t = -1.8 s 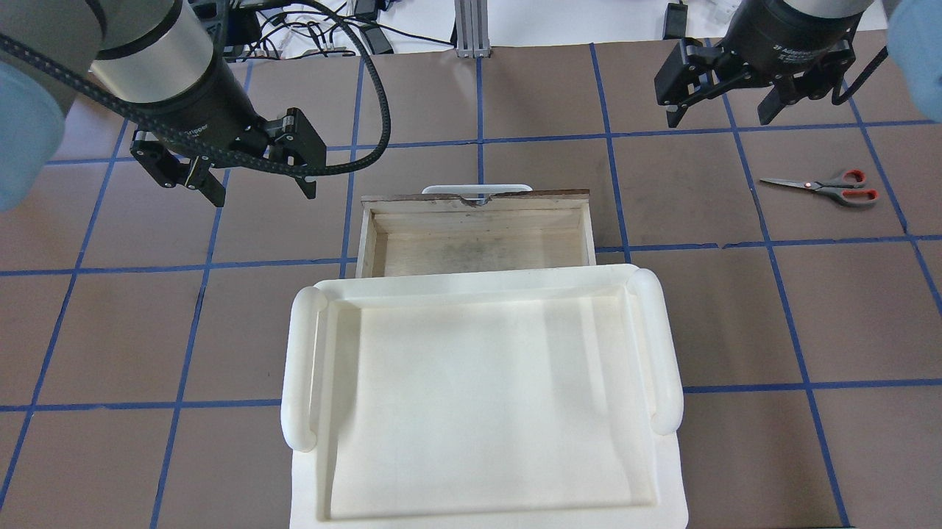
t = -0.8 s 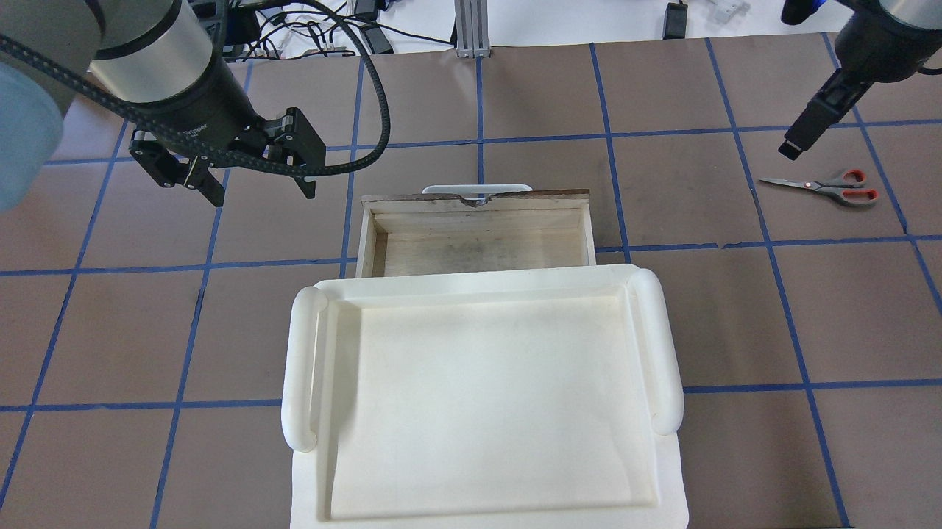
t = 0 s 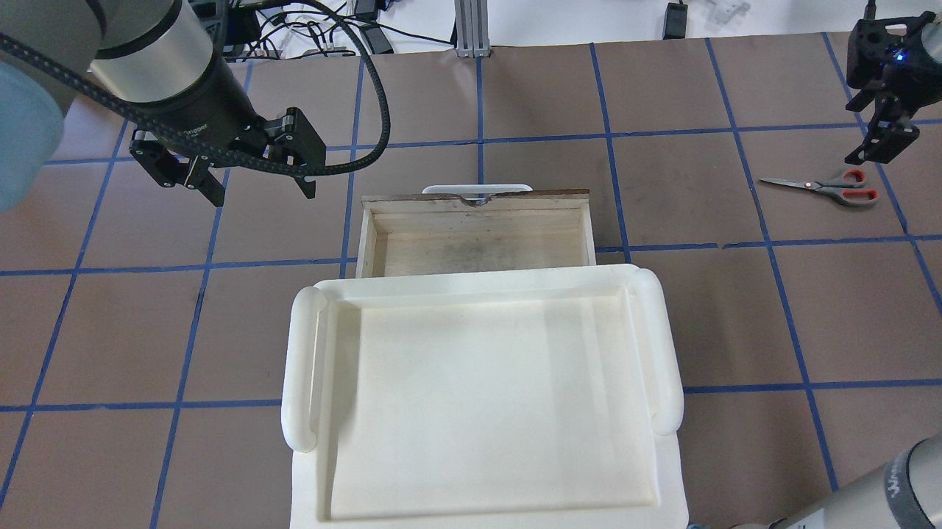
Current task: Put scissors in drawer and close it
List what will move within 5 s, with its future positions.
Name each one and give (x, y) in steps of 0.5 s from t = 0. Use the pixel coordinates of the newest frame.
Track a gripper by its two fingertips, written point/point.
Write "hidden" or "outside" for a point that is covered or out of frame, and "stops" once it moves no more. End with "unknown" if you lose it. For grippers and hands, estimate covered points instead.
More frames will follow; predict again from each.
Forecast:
scissors with orange-grey handles: (827, 187) (827, 187) (827, 187) (827, 187) (827, 187) (827, 187) (833, 183) (844, 168) (835, 142) (749, 138) (626, 170)
robot's right gripper: (853, 159)/(854, 110) (849, 180)/(837, 134) (841, 199)/(828, 158) (839, 198)/(830, 161) (831, 196)/(825, 171) (827, 198)/(821, 175) (825, 195)/(822, 181) (842, 174)/(839, 159) (837, 149)/(832, 132) (747, 144)/(744, 125) (602, 176)/(602, 157)

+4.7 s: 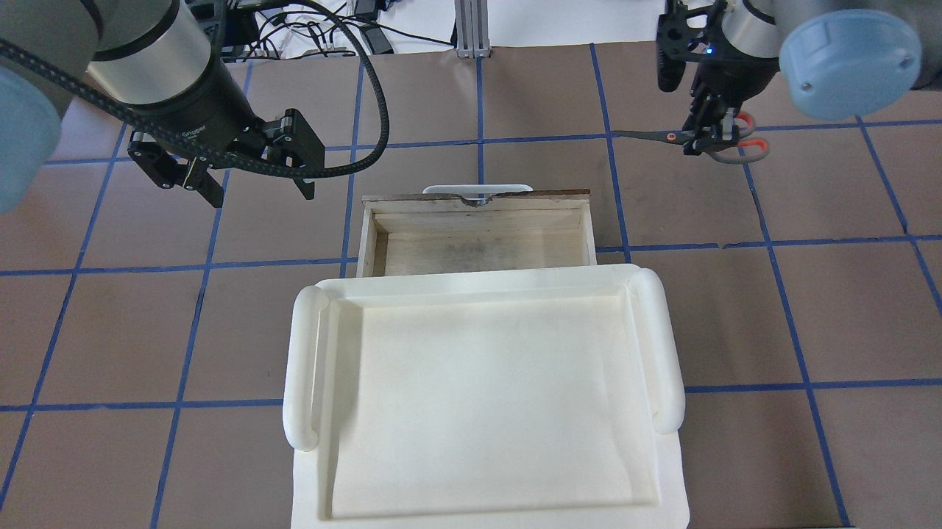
scissors with orange-grey handles: (701, 140) (569, 193) (508, 233) (500, 253) (495, 258) (487, 263) (484, 270) (482, 276) (483, 273) stops
robot's left gripper: (225, 200)/(308, 192) (227, 202)/(310, 194) (228, 203)/(311, 194) (228, 203)/(310, 194) (228, 202)/(310, 193) (227, 202)/(310, 193) (228, 202)/(310, 193) (227, 201)/(310, 193) (227, 200)/(309, 192) (224, 191)/(307, 184) (229, 164)/(310, 157)
robot's right gripper: (688, 152)/(686, 133) (546, 202)/(547, 182) (505, 252)/(504, 232) (505, 268)/(504, 247) (502, 271)/(501, 251) (490, 276)/(490, 257) (490, 288)/(490, 269) (488, 294)/(489, 273) (482, 288)/(486, 232) (490, 243)/(497, 186) (597, 190)/(601, 132)

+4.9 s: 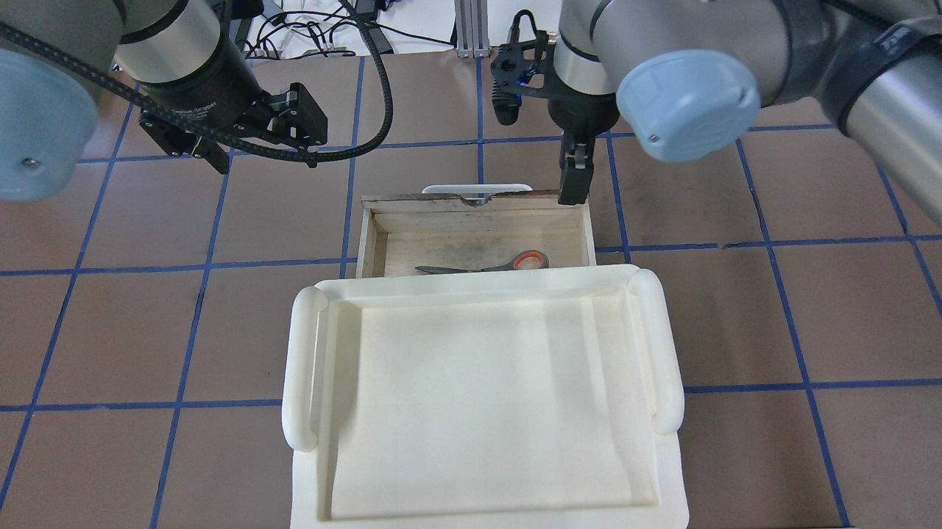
robot's left gripper: (230, 167)/(310, 160) (225, 164)/(306, 156) (238, 176)/(316, 169) (255, 185)/(329, 179) (280, 151)/(349, 145) (350, 123)/(412, 115) (421, 134)/(477, 127) (449, 149)/(503, 147) (452, 168)/(504, 168) (454, 187)/(506, 188) (457, 194)/(510, 193)
robot's right gripper: (563, 203)/(567, 145) (632, 175)/(645, 118) (622, 153)/(676, 112) (620, 125)/(697, 113) (624, 120)/(703, 116) (625, 122)/(704, 118) (626, 128)/(705, 122) stops

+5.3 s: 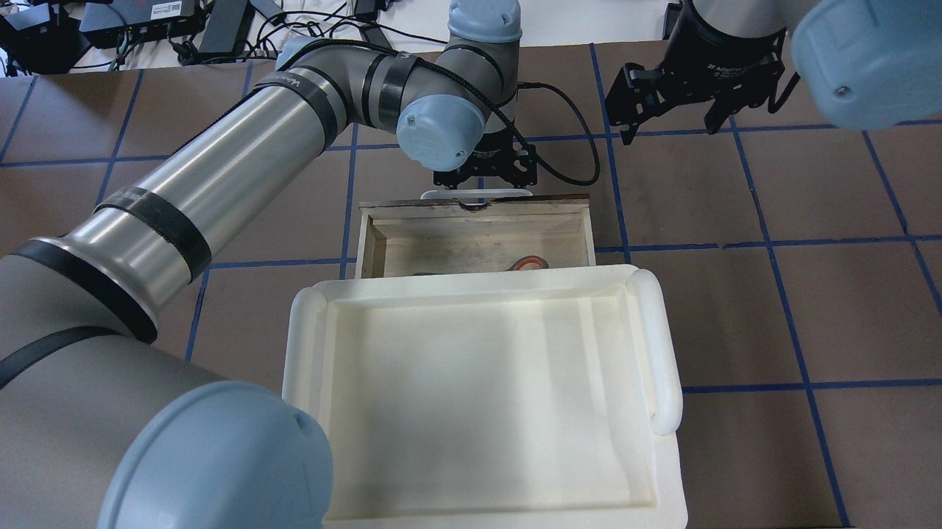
wooden drawer with white handle: (475, 245) (475, 264) (474, 282) (474, 300) (475, 319) hidden hidden hidden hidden hidden hidden
robot's left gripper: (457, 196)/(512, 196) (455, 211)/(513, 211) (449, 221)/(508, 220) (447, 237)/(507, 236) (450, 269)/(513, 266) (449, 292)/(513, 289) (446, 297)/(511, 294) (447, 300)/(513, 294) (445, 303)/(511, 295) (411, 250)/(481, 241) (355, 202)/(439, 192)

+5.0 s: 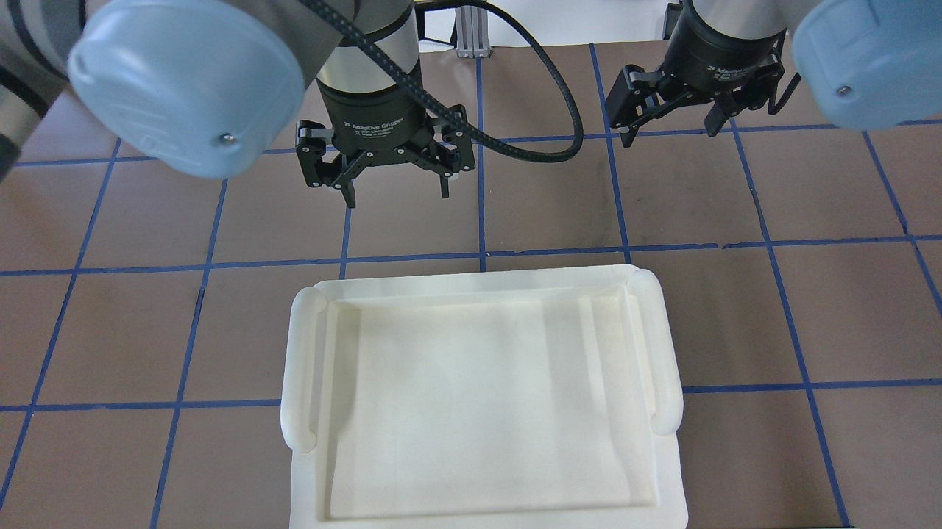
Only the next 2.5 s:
robot's left gripper: (356, 202)/(440, 192) (326, 193)/(409, 183) (240, 152)/(322, 156) (207, 156)/(289, 157) (213, 164)/(294, 165) (209, 168)/(290, 172)

